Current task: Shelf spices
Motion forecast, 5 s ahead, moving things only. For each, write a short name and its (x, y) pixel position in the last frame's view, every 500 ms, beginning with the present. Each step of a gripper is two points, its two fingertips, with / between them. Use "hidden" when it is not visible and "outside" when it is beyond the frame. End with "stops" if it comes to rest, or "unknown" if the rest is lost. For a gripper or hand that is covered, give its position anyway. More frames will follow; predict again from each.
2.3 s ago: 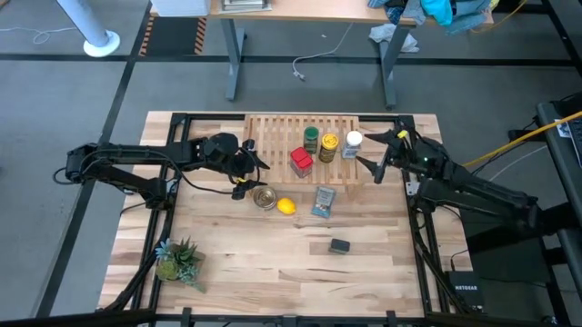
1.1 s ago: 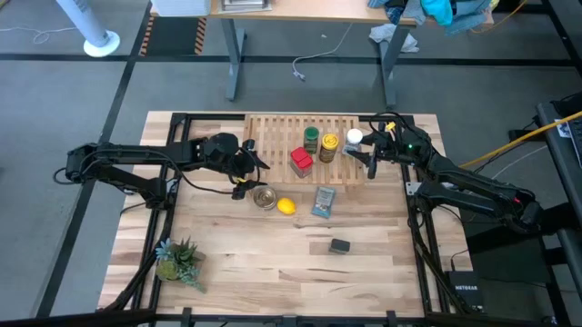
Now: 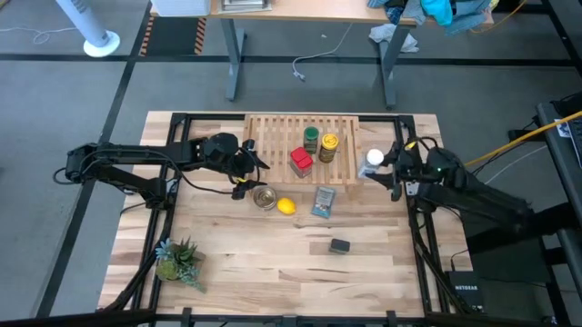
white-capped spice bottle: (370, 164) (356, 183) (336, 203) (318, 217) (313, 222) (311, 223) (313, 225) (317, 221) (319, 210) stops
robot's right gripper: (365, 175)/(365, 164) (351, 194)/(352, 181) (328, 212)/(331, 200) (313, 225)/(315, 213) (311, 231)/(313, 219) (309, 233)/(311, 222) (311, 233)/(313, 221) (314, 226)/(317, 214) (316, 217)/(318, 205) (317, 211)/(319, 200) (318, 213)/(320, 202)

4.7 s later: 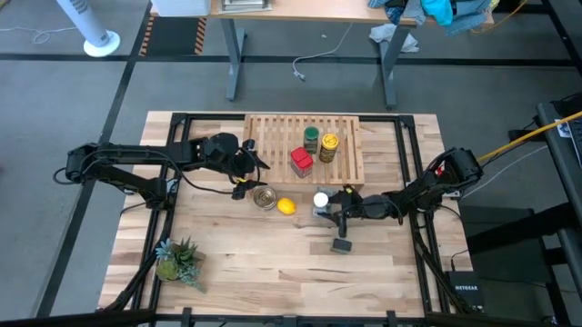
white-capped spice bottle: (320, 204) (319, 208) (317, 211) (314, 216) (315, 220) (318, 223) stops
robot's right gripper: (317, 212)/(319, 201) (318, 214)/(320, 203) (318, 218)/(319, 207) (314, 224)/(314, 213) (313, 227)/(314, 214) (313, 230)/(312, 217) (313, 231)/(311, 217) (312, 230)/(310, 215) (315, 229)/(311, 213) (340, 229)/(331, 211) (346, 213)/(340, 194)

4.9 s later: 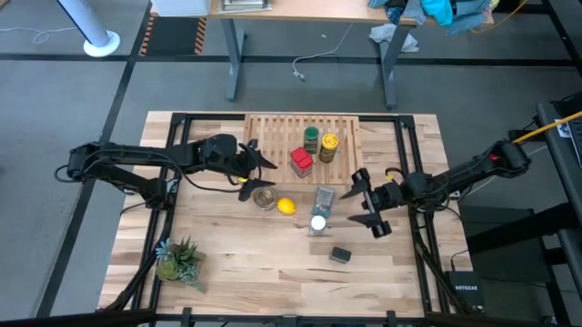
robot's left gripper: (277, 168)/(275, 183) (286, 147)/(286, 162) (287, 149)/(285, 163) (289, 154)/(287, 169) (290, 158)/(287, 174) (290, 165)/(286, 180) (291, 168)/(287, 183) (288, 145)/(287, 160) (295, 155)/(293, 170) (297, 163)/(294, 178) (297, 166)/(294, 181)
robot's right gripper: (347, 216)/(340, 197) (341, 210)/(336, 192) (326, 197)/(328, 180) (305, 187)/(312, 172) (306, 181)/(315, 167) (308, 177)/(318, 164) (305, 170)/(314, 158) stops

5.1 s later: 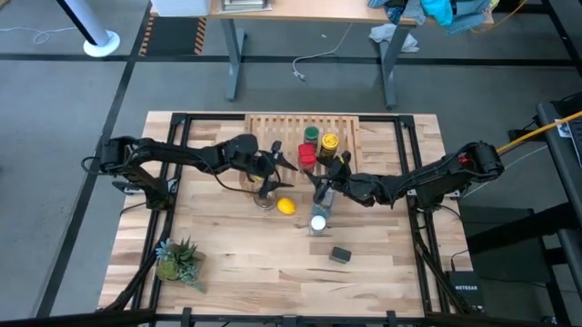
red-capped spice container: (306, 159) (307, 158) (305, 158) (302, 159) (301, 159) (300, 159) (297, 154) (294, 150) (291, 146) (288, 143) (287, 143)
robot's left gripper: (298, 169)/(294, 184) (295, 161)/(293, 177) (292, 160)/(291, 175) (293, 165)/(291, 181) (296, 177)/(292, 193) (303, 178)/(301, 194) (305, 167)/(307, 182) (300, 160)/(304, 175) (292, 152)/(298, 166) (286, 148)/(293, 160) (274, 140)/(282, 152)
robot's right gripper: (305, 170)/(314, 158) (305, 174)/(314, 161) (304, 173)/(313, 161) (300, 179)/(307, 166) (299, 178)/(306, 164) (298, 181)/(304, 167) (299, 179)/(304, 164) (299, 186)/(304, 170) (310, 180)/(320, 166) (324, 177)/(337, 165) (324, 177)/(338, 166)

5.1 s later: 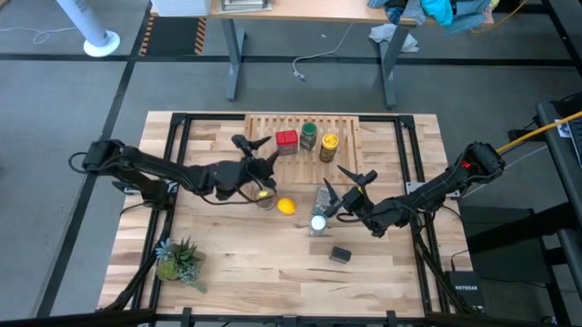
red-capped spice container: (286, 143) (286, 143) (286, 143) (287, 143) (288, 142) (288, 142) (288, 142) (288, 143) (276, 175) (280, 216) (291, 229)
robot's left gripper: (271, 136)/(279, 149) (268, 134)/(274, 148) (271, 137)/(275, 151) (278, 137)/(281, 151) (278, 135)/(282, 149) (281, 137)/(284, 151) (284, 140)/(286, 152) (282, 140)/(284, 150) (267, 169)/(268, 180) (271, 216)/(272, 227) (286, 224)/(287, 235)

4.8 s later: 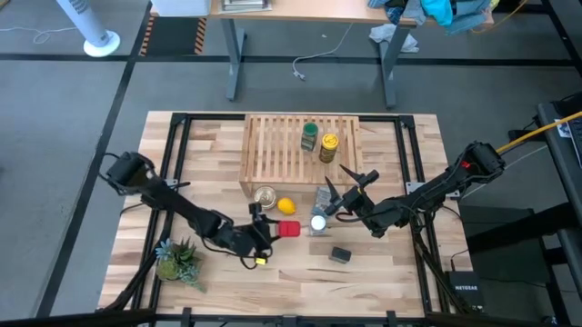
robot's left gripper: (282, 223)/(283, 234) (288, 227)/(290, 237) (292, 228)/(293, 238) (290, 226)/(291, 240) (286, 227)/(286, 243) (270, 198)/(273, 214) (233, 169)/(236, 185) (236, 175)/(238, 190) stops
robot's right gripper: (326, 176)/(340, 165) (326, 176)/(340, 165) (325, 177)/(338, 166) (325, 177)/(338, 166) (330, 172)/(345, 161) (365, 155)/(380, 144) (378, 179)/(389, 163) (378, 183)/(385, 167) (365, 183)/(371, 167) (356, 172)/(362, 157) (355, 166)/(360, 151)

